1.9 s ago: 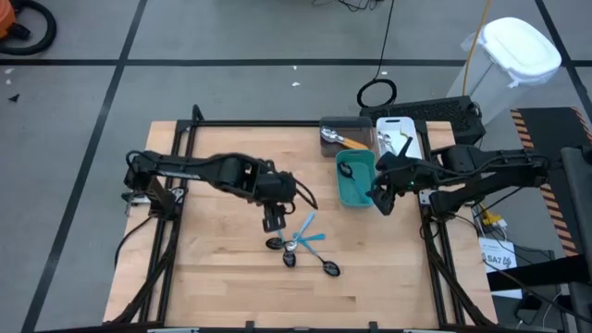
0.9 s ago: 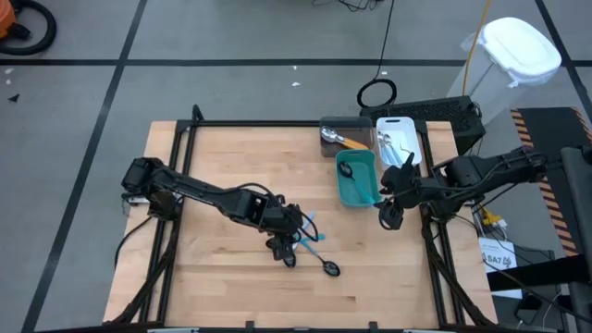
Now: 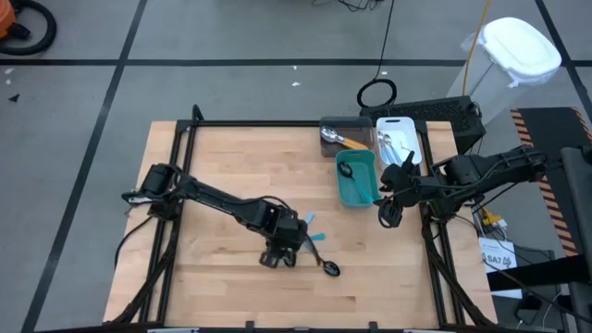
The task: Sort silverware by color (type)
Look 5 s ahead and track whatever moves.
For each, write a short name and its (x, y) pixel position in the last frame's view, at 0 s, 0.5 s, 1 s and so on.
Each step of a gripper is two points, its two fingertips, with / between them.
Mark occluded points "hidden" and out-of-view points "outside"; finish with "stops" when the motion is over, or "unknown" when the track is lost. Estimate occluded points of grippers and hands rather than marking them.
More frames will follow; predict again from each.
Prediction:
black spoon with teal handle: (283, 240) hidden (283, 240) (283, 240) (282, 239) (280, 238) hidden hidden hidden hidden (352, 198)
robot's left gripper: (290, 240)/(285, 253) (289, 249)/(280, 260) (293, 256)/(287, 266) (294, 261)/(290, 272) (294, 260)/(292, 271) (292, 255)/(291, 258) (303, 250)/(303, 250) (323, 215)/(323, 215) (335, 187)/(335, 187) (346, 192)/(346, 192) (338, 215)/(338, 215)
robot's right gripper: (374, 202)/(380, 190) (374, 201)/(380, 190) (374, 199)/(381, 187) (375, 197)/(381, 185) (374, 197)/(381, 185) (374, 197)/(381, 185) (374, 197)/(381, 186) (374, 197)/(380, 186) (370, 197)/(376, 186) (362, 199)/(367, 187) (362, 219)/(361, 207)

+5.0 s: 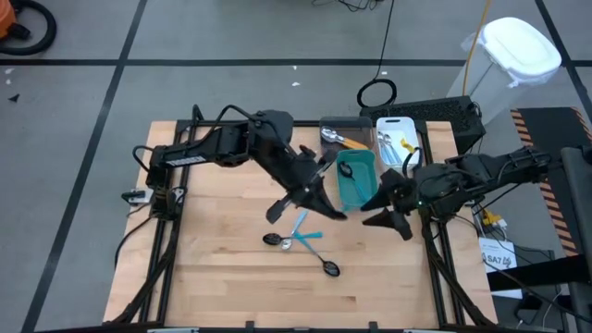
black spoon with teal handle: (352, 198) (345, 239) (346, 251) (347, 250) (347, 247) (350, 244) (354, 245) (357, 242) (353, 224) (347, 218) (345, 198)
robot's left gripper: (337, 217)/(336, 217) (321, 251)/(321, 251) (318, 260)/(318, 261) (322, 256)/(322, 256) (324, 249)/(324, 249) (328, 247)/(328, 247) (332, 246)/(332, 246) (345, 235)/(343, 237) (362, 199)/(353, 218) (334, 155)/(332, 172) (306, 162)/(306, 177)
robot's right gripper: (362, 220)/(361, 208) (372, 235)/(361, 221) (383, 247)/(363, 237) (375, 252)/(356, 241) (377, 254)/(358, 243) (370, 253)/(353, 242) (369, 253)/(360, 247) (369, 253)/(366, 250) (372, 247)/(369, 244) (368, 227)/(368, 227) (355, 198)/(355, 198)

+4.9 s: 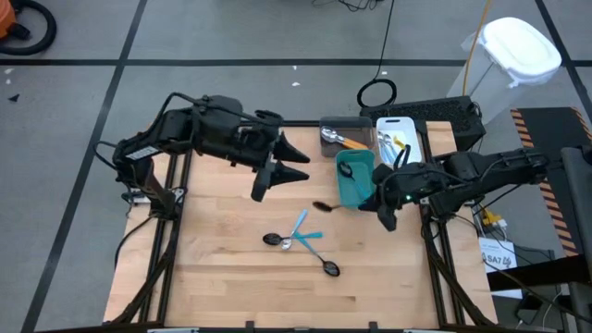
black spoon with teal handle: (344, 205) (349, 177) (358, 181) stops
robot's left gripper: (311, 160)/(310, 175) (299, 155)/(303, 168) (301, 168)/(305, 181) (302, 165)/(306, 178) (295, 168)/(300, 182) (295, 169)/(299, 183) (295, 169)/(299, 183) (295, 169)/(299, 183) (295, 169)/(299, 183) (293, 171)/(296, 186) (284, 174)/(287, 189)
robot's right gripper: (360, 208)/(360, 208) (367, 175)/(367, 175) (379, 169)/(379, 169) (378, 166)/(378, 166) (373, 173)/(373, 172) (369, 171)/(369, 171) (365, 173)/(365, 173) (364, 180)/(364, 172) (365, 186)/(366, 173) (371, 189)/(375, 174) (359, 191)/(369, 182)

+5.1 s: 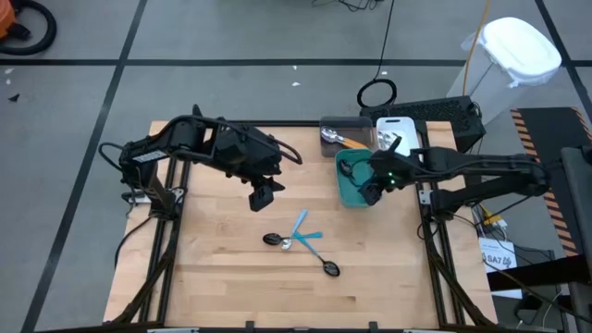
robot's left gripper: (281, 174)/(285, 189) (294, 190)/(296, 205) (306, 214)/(308, 229) (325, 225)/(329, 239) (314, 233)/(315, 241) (300, 219)/(301, 227) (266, 221)/(268, 228) (259, 233)/(260, 238) (263, 235)/(263, 237) (264, 240)/(264, 242) (277, 241)/(277, 243)
robot's right gripper: (358, 190)/(369, 182) (358, 188)/(369, 179) (370, 205)/(378, 193) (383, 213)/(388, 199) (387, 211)/(392, 197) (385, 211)/(391, 198) (372, 209)/(379, 197) (352, 218)/(358, 205) (329, 227)/(334, 216) (324, 227)/(329, 217) (324, 225)/(329, 215)

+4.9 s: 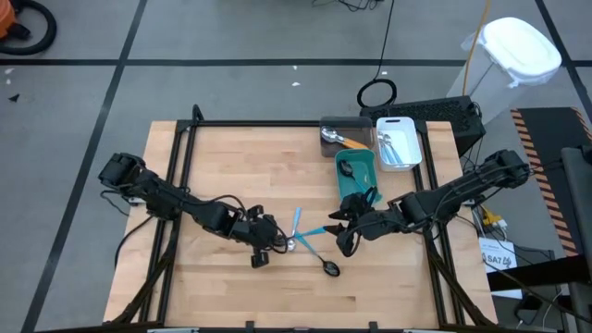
black spoon with teal handle: (298, 236) (283, 240) (290, 238) stops
robot's left gripper: (275, 240)/(275, 242) (269, 247)/(270, 249) (270, 246)/(270, 248) (271, 246)/(271, 248) (272, 246)/(272, 248) (272, 246)/(272, 249) (272, 246)/(272, 249) (272, 247)/(272, 249) (273, 246)/(273, 248) (274, 245)/(274, 247) (278, 228)/(279, 237)
robot's right gripper: (324, 226)/(329, 216) (323, 225)/(329, 214) (325, 227)/(329, 212) (319, 238)/(319, 221) (318, 238)/(316, 223) (316, 235)/(313, 222) (317, 233)/(314, 221) (317, 231)/(315, 223) (317, 229)/(315, 225) stops

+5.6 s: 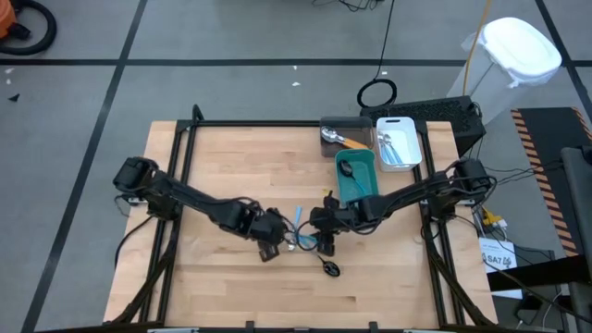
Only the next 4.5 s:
black spoon with teal handle: (293, 233) (296, 233) (298, 232) (301, 230) (304, 229) (305, 232) (304, 239) stops
robot's left gripper: (270, 231)/(273, 238) (255, 252)/(258, 259) (258, 249)/(262, 257) (260, 245)/(264, 252) (262, 240)/(266, 247) (264, 232)/(269, 240) (263, 231)/(269, 239) (261, 235)/(267, 244) stops
robot's right gripper: (311, 235)/(313, 225) (306, 240)/(307, 230) (306, 239)/(307, 233) (309, 237)/(309, 237) (314, 232)/(314, 232) (317, 233)/(317, 233) (310, 235)/(310, 233) (313, 244)/(314, 237) (316, 236)/(318, 229) (306, 237)/(306, 231)

